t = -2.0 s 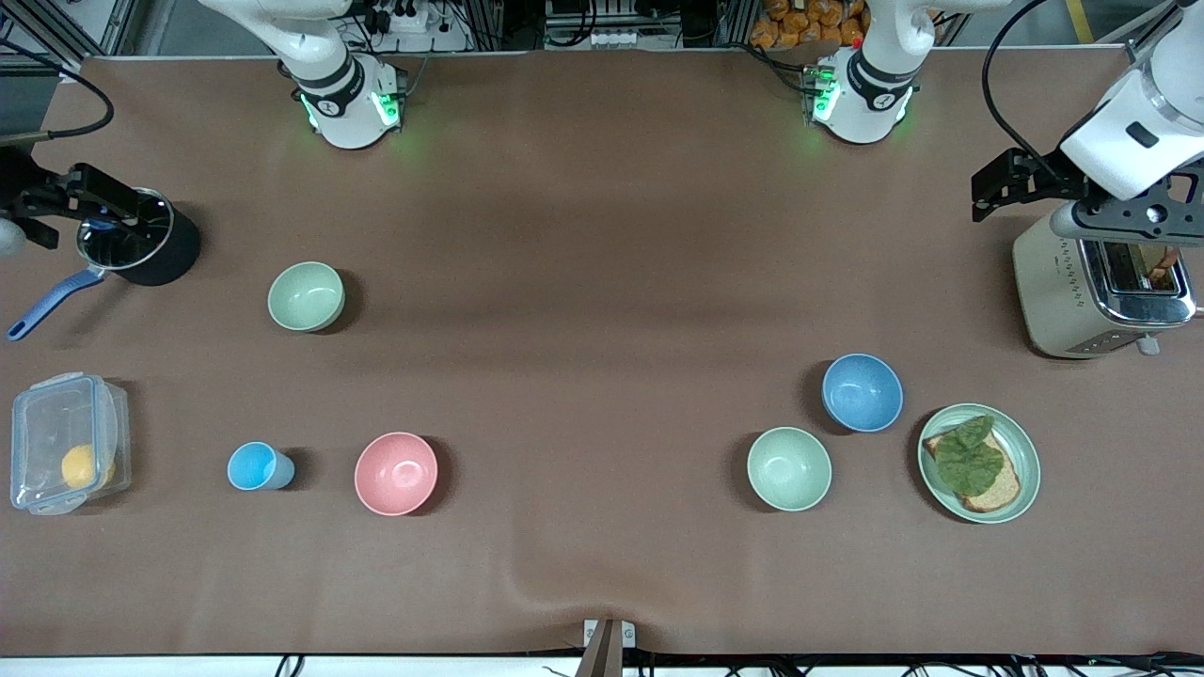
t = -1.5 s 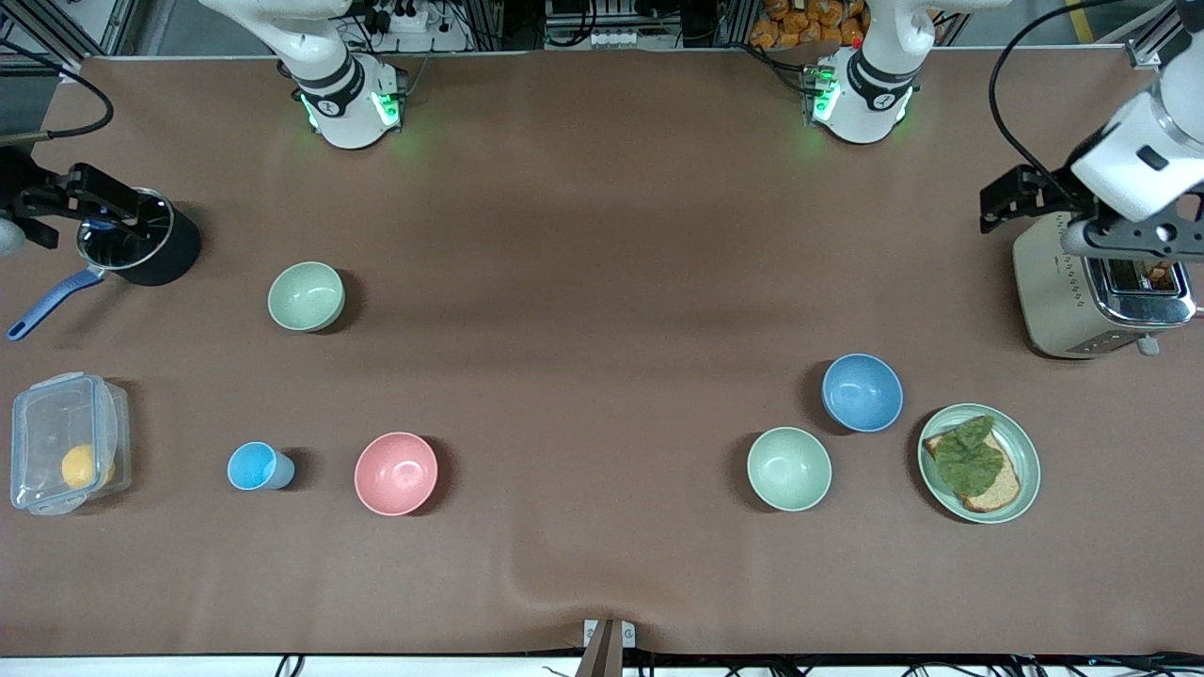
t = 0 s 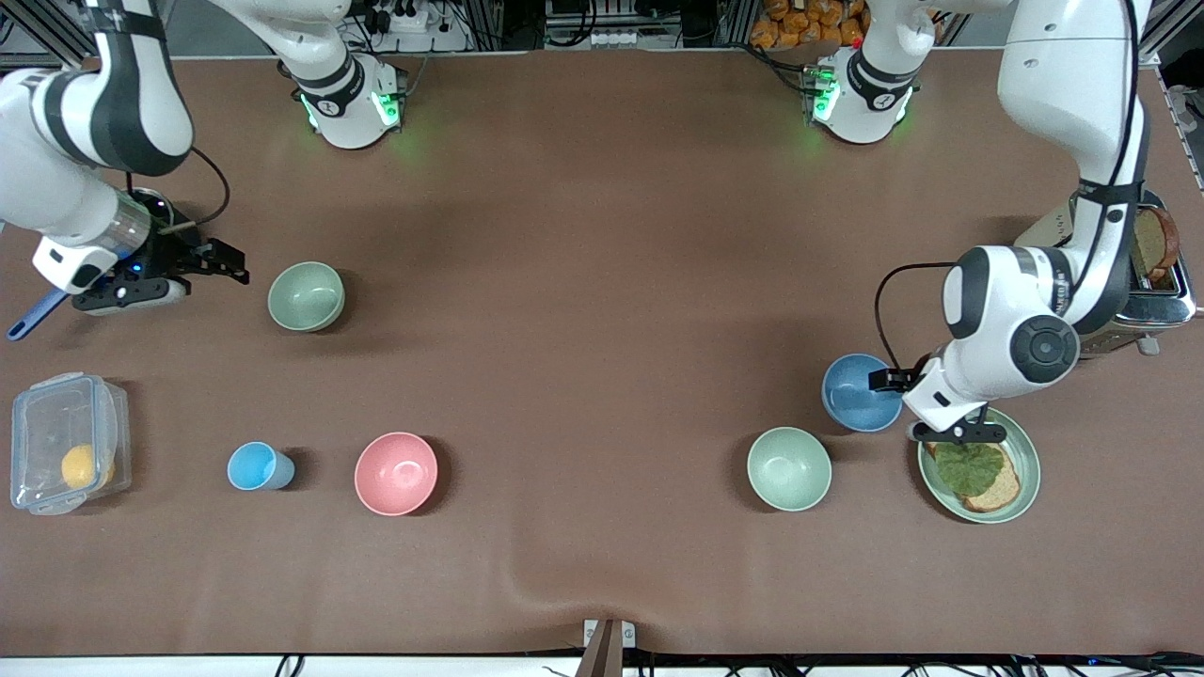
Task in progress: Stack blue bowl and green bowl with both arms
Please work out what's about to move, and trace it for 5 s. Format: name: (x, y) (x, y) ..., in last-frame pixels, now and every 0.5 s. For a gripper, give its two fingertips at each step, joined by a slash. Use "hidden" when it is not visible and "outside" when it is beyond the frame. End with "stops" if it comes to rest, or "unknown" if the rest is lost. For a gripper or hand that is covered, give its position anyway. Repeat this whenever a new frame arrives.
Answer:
green bowl: (305, 297) (305, 297) (305, 297) (317, 299) (331, 301) (361, 301) (455, 289) (528, 273) (578, 266) (600, 267) (600, 267)
blue bowl: (862, 393) (862, 393) (862, 393) (860, 400) (859, 409) (875, 404) (854, 378) (794, 354) (728, 333) (694, 323) (664, 297)
robot's left gripper: (879, 387)/(932, 387) (867, 385)/(919, 386) (863, 402)/(915, 402) (864, 419)/(881, 418) (875, 423)/(879, 422) (910, 404)/(913, 404) (890, 375)/(894, 374) (831, 351)/(834, 350) (756, 328)/(759, 327) (729, 317)/(732, 316) (700, 292)/(703, 292)
robot's right gripper: (190, 289)/(244, 280) (230, 297)/(280, 285) (247, 314)/(294, 302) (270, 317)/(288, 313) (287, 313)/(290, 312) (330, 308)/(332, 307) (421, 293)/(424, 293) (511, 263)/(514, 263) (563, 258)/(565, 258) (563, 267)/(575, 270) (546, 261)/(588, 277)

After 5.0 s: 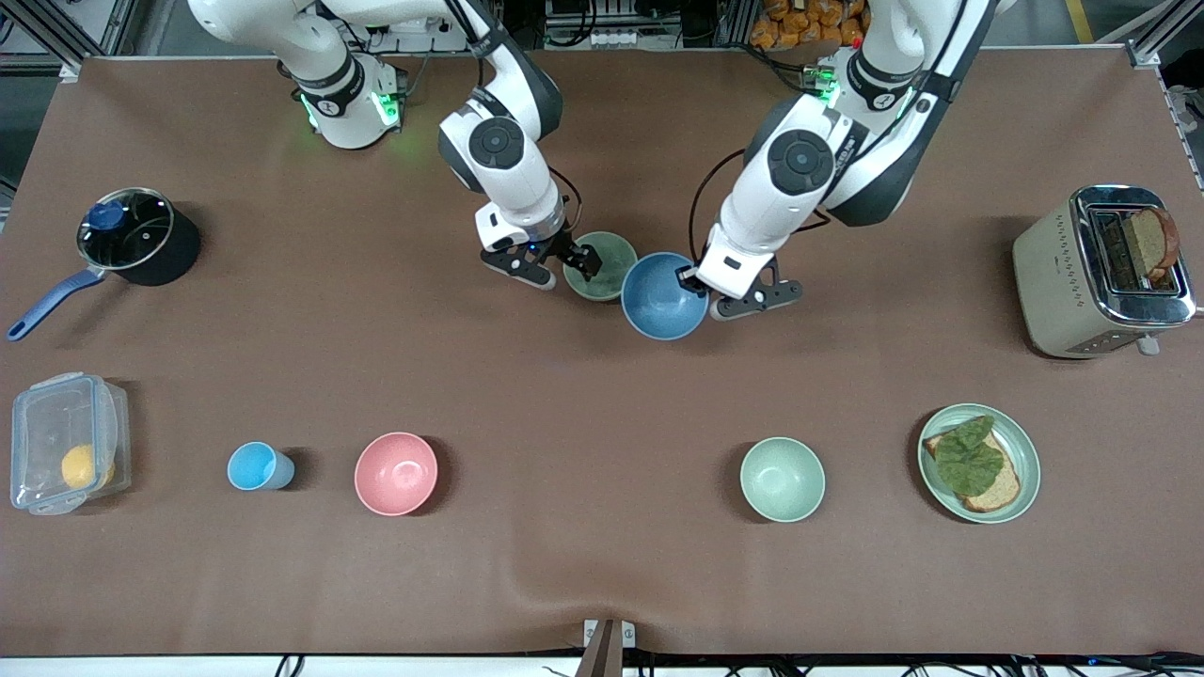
blue bowl: (664, 297) (645, 275) (625, 270) (605, 266) stops
robot's left gripper: (700, 292)/(703, 292) (681, 269)/(684, 268) (652, 261)/(655, 260) (638, 259)/(641, 258) (629, 260)/(632, 260) (631, 262)/(633, 261) (614, 265)/(643, 259) (648, 310)/(700, 292) (769, 311)/(831, 290) (882, 261)/(954, 251) (920, 249)/(998, 247)
robot's right gripper: (546, 261)/(588, 277) (506, 282)/(538, 313) (529, 273)/(546, 314) (555, 263)/(567, 305) (556, 263)/(567, 305) (556, 263)/(568, 305) (556, 264)/(569, 305) (525, 281)/(542, 321) (462, 294)/(483, 334) (384, 294)/(412, 334) (323, 290)/(355, 331)

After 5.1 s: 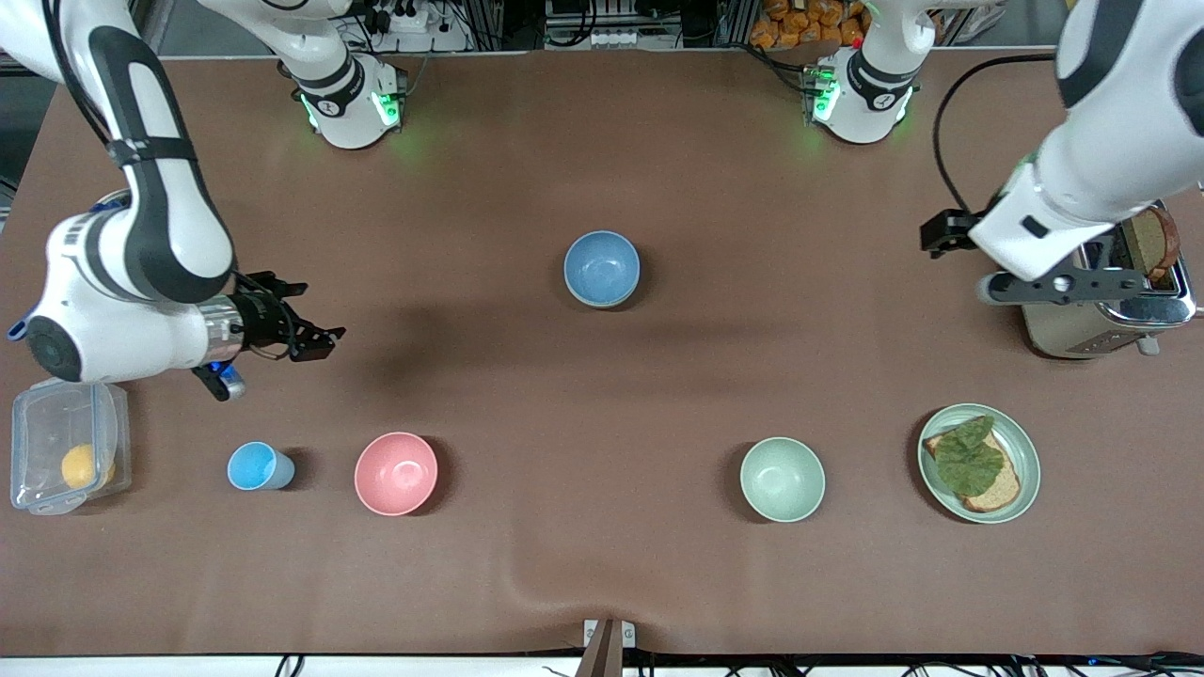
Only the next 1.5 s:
robot's left gripper: (934, 252)/(1013, 249) (1031, 252)/(1111, 246) (1037, 225)/(1118, 219) (1041, 237)/(1122, 232)
robot's right gripper: (307, 290)/(342, 330) (219, 271)/(266, 309) (154, 215)/(214, 242) (124, 168)/(197, 181)

